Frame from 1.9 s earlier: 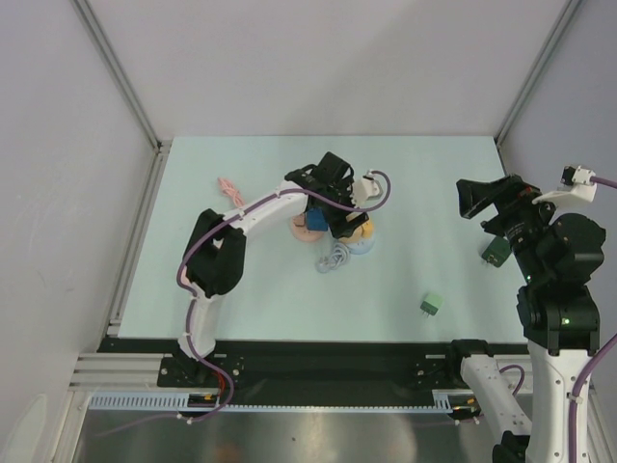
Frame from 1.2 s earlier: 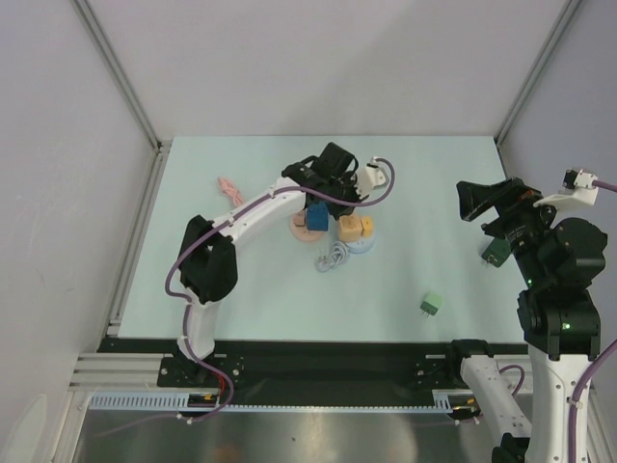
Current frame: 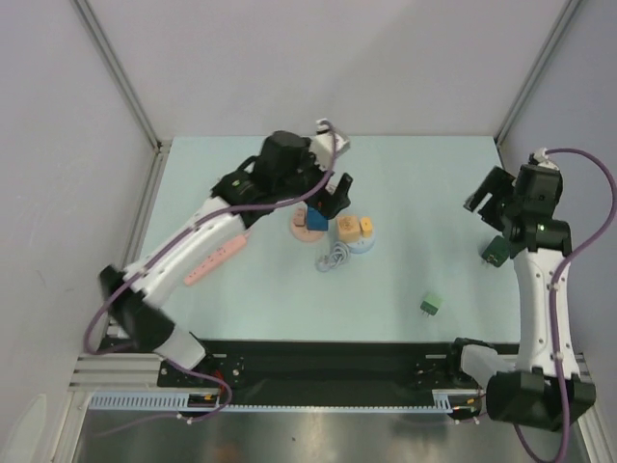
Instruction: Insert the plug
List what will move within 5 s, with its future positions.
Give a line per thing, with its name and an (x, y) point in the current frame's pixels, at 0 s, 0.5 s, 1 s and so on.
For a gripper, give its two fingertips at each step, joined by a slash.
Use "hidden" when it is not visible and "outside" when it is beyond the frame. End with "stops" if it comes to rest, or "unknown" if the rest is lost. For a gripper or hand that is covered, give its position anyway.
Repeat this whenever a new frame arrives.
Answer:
dark green cube adapter: (496, 252) (496, 252) (493, 250) (485, 246) (426, 216) (360, 228) (338, 231) (330, 237) (325, 242) (321, 244) (319, 245)
robot's left gripper: (323, 178)/(349, 202) (278, 224)/(306, 244) (278, 228)/(305, 251) (265, 222)/(297, 240) (278, 218)/(304, 230) (298, 210)/(319, 224) (320, 228)/(337, 240) (324, 228)/(340, 238) (328, 241)/(339, 247) (327, 252)/(338, 256) (325, 253)/(337, 257)
robot's right gripper: (470, 201)/(496, 217) (501, 241)/(520, 258) (490, 242)/(511, 259) (479, 240)/(498, 249) (417, 206)/(440, 204) (358, 239)/(376, 223) (336, 246)/(352, 226) (331, 248)/(346, 227) (330, 254)/(344, 233) (328, 258)/(341, 236) (327, 259)/(340, 237)

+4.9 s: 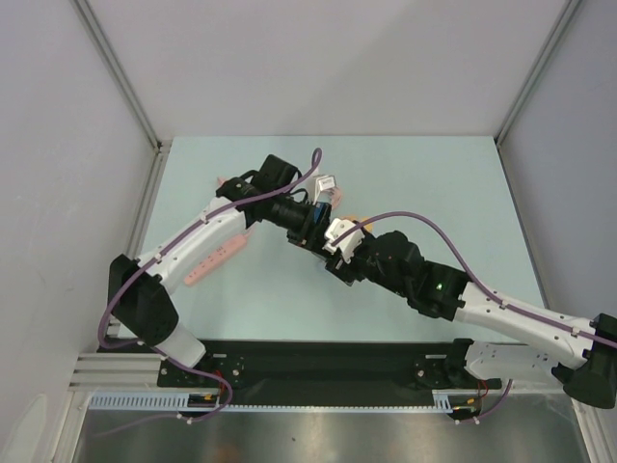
dark green cube adapter: (319, 245) (318, 245) (319, 238) (225, 222) (197, 242) (191, 255) (187, 265) (188, 267) (190, 269) (189, 269) (187, 265)
robot's left gripper: (325, 253)/(337, 257) (323, 252)/(337, 256) (317, 247)/(331, 251) (217, 226)/(238, 218) (190, 248)/(208, 236) (179, 275)/(197, 261) (180, 275)/(196, 260) (180, 277)/(197, 263) (181, 278)/(198, 265) (182, 279)/(199, 265) (180, 273)/(197, 260)
robot's right gripper: (327, 260)/(341, 238) (327, 259)/(340, 238) (322, 263)/(340, 235) (341, 251)/(368, 220) (363, 230)/(393, 210) stops

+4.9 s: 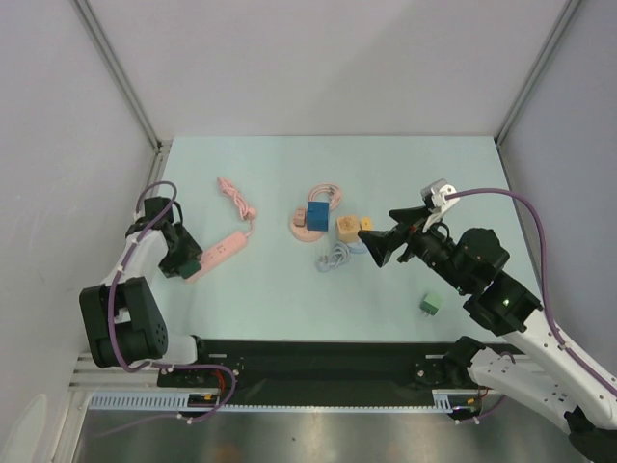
small light green plug: (431, 305) (431, 305) (431, 305) (431, 305) (431, 305) (431, 305) (431, 305) (431, 305) (431, 305) (421, 297) (389, 288)
robot's left gripper: (180, 274)/(198, 261) (178, 280)/(201, 264) (168, 269)/(197, 251) (168, 248)/(168, 248) (183, 267)/(183, 267) (175, 222)/(186, 217) (263, 226)/(278, 229) (259, 231)/(283, 237) stops
robot's right gripper: (360, 230)/(390, 211) (360, 230)/(389, 211) (360, 229)/(390, 211) (359, 228)/(388, 211) (358, 229)/(387, 211) (382, 216)/(414, 220) (441, 277)/(460, 299) (424, 286)/(438, 299) (423, 286)/(443, 299) (422, 293)/(440, 306) (383, 280)/(397, 285)

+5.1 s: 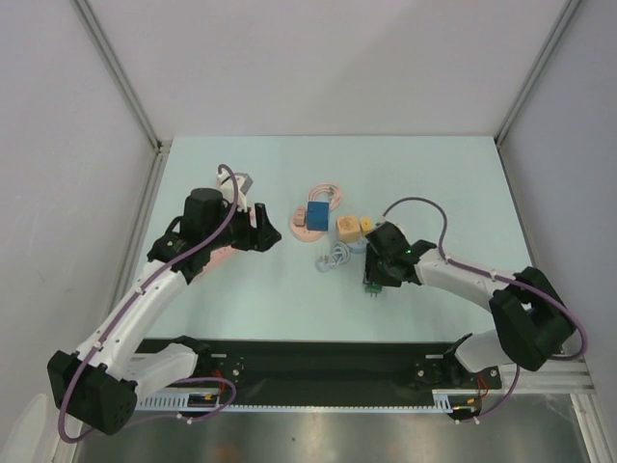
small light green plug: (373, 285) (331, 300) hidden hidden (318, 283) (314, 284) (312, 291) (312, 293) (306, 263) hidden (219, 232)
robot's left gripper: (258, 232)/(280, 235) (264, 243)/(283, 244) (268, 248)/(285, 247) (270, 252)/(285, 250) (288, 266)/(300, 267) (301, 275)/(312, 276) (312, 284)/(317, 284) (315, 289)/(316, 289) (306, 259)/(310, 261) (247, 221)/(252, 226) (218, 225)/(222, 229)
robot's right gripper: (365, 281)/(379, 282) (319, 306)/(338, 290) (325, 313)/(346, 293) (326, 308)/(335, 298) (316, 290)/(325, 278) (310, 292)/(319, 279) (310, 298)/(319, 285) (312, 299)/(319, 286) (309, 299)/(328, 268) (342, 280)/(365, 252) (346, 281)/(367, 255)

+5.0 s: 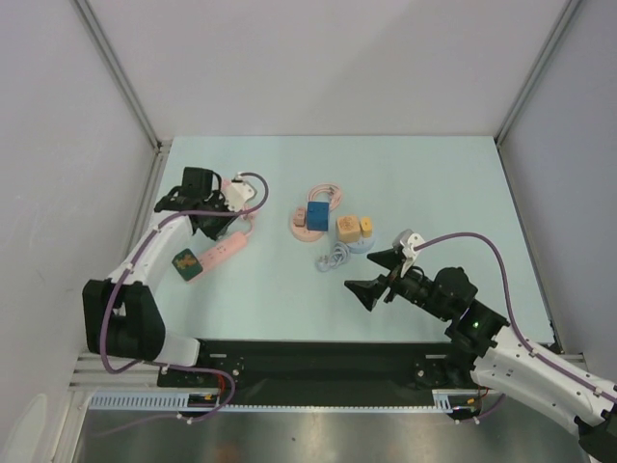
robot's left gripper: (220, 226)/(224, 231) (220, 238)/(224, 242) (218, 237)/(222, 242) (219, 239)/(223, 244) (219, 241)/(223, 245) (218, 240)/(223, 245) (212, 234)/(226, 247) (204, 220)/(227, 239) (254, 164)/(285, 186) (274, 194)/(304, 211) (271, 190)/(300, 208)
robot's right gripper: (345, 281)/(366, 256) (344, 283)/(364, 258) (344, 283)/(363, 258) (344, 283)/(363, 258) (345, 282)/(365, 257) (347, 281)/(367, 256) (347, 280)/(367, 256) (344, 282)/(364, 259) (347, 232)/(378, 222) (364, 229)/(396, 228) (380, 210)/(413, 211)

